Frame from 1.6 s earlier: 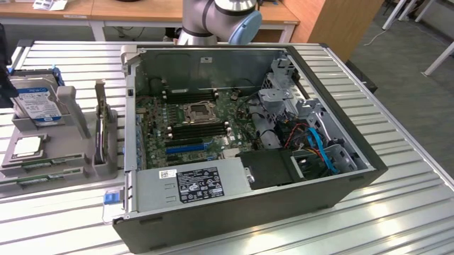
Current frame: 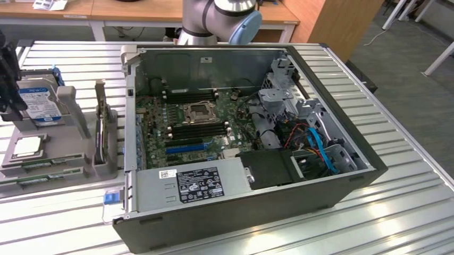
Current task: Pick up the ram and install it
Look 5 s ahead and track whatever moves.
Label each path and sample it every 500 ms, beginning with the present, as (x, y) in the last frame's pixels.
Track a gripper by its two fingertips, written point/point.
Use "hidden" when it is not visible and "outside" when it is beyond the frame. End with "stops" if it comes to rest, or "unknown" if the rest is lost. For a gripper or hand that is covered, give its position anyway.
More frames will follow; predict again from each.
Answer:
gripper: (22, 110)/(18, 119) (25, 114)/(21, 123) (27, 118)/(23, 126) (29, 121)/(25, 130) (31, 125)/(28, 134) (33, 129)/(30, 137) (36, 132)/(32, 141) (38, 135)/(34, 144) (38, 136)/(35, 145) (38, 138)/(35, 146) (37, 141)/(33, 150)

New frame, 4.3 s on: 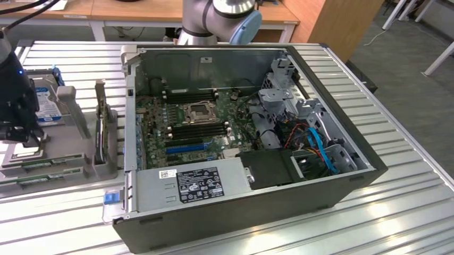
gripper: (38, 137)/(35, 145) (37, 140)/(34, 148) (36, 143)/(33, 152) (35, 145)/(32, 154) (35, 147)/(31, 156) (35, 147)/(31, 156) (35, 148)/(32, 157) (36, 149)/(33, 158) (38, 152)/(35, 161) (40, 155)/(37, 164) (40, 155)/(37, 164)

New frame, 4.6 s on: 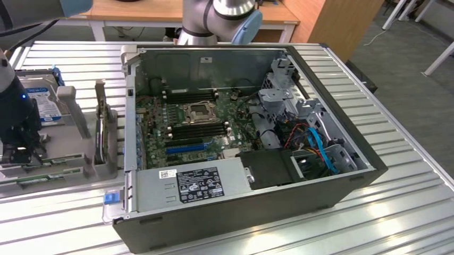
gripper: (40, 155)/(37, 164) (40, 155)/(37, 164) (41, 157)/(38, 166) (42, 158)/(39, 167) (43, 159)/(40, 168) (42, 161)/(39, 170) (41, 162)/(38, 172) (41, 162)/(38, 172) (42, 163)/(39, 172) stops

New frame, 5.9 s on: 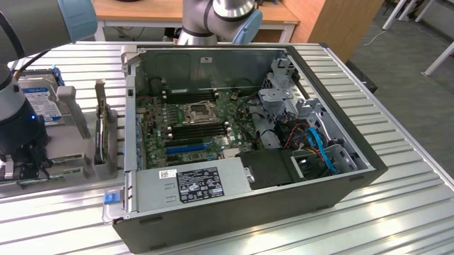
gripper: (46, 168)/(43, 177) (47, 169)/(44, 179) (47, 170)/(44, 179) (48, 170)/(46, 179) (52, 169)/(50, 178) (54, 169)/(51, 178) stops

